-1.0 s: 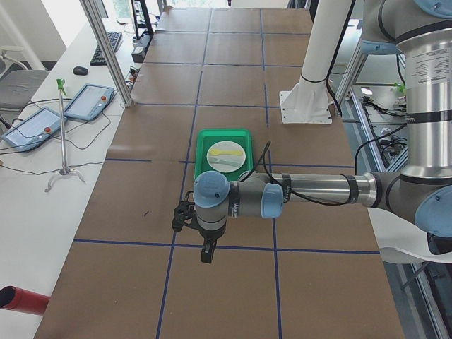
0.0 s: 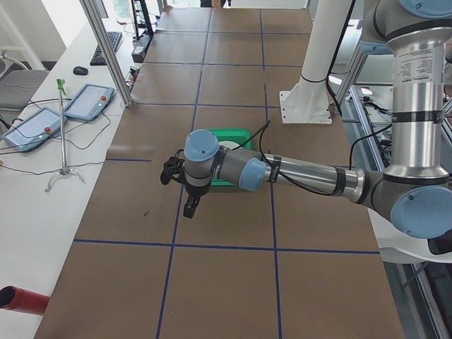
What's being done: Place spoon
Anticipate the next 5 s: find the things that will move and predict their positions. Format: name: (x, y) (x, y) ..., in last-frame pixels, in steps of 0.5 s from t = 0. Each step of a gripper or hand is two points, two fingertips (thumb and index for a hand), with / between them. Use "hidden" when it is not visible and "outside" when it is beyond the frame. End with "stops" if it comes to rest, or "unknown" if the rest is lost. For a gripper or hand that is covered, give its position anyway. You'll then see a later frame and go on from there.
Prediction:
yellow plastic spoon: hidden hidden hidden (226, 153) (226, 153) (226, 153) (225, 151) (220, 147) (221, 143) (226, 140) (229, 138)
black robot gripper: (188, 218)/(191, 213) (193, 197)/(195, 193) (208, 176)/(209, 173) (223, 156)/(224, 153) (225, 155)/(225, 153) (226, 155)/(226, 153) (226, 154)/(227, 151) (223, 150)/(223, 147) (224, 145)/(224, 143) (229, 141)/(229, 139) (223, 146)/(223, 143)
human hand on the left: outside outside outside outside outside outside (28, 52)/(29, 58) (25, 59)/(27, 65) (32, 60)/(34, 66) (46, 57)/(47, 62) (54, 55)/(55, 60)
human hand on the right: outside outside outside outside outside outside (113, 38)/(118, 38) (111, 37)/(117, 37) (99, 36)/(104, 37) (79, 35)/(83, 38) (66, 34)/(70, 39)

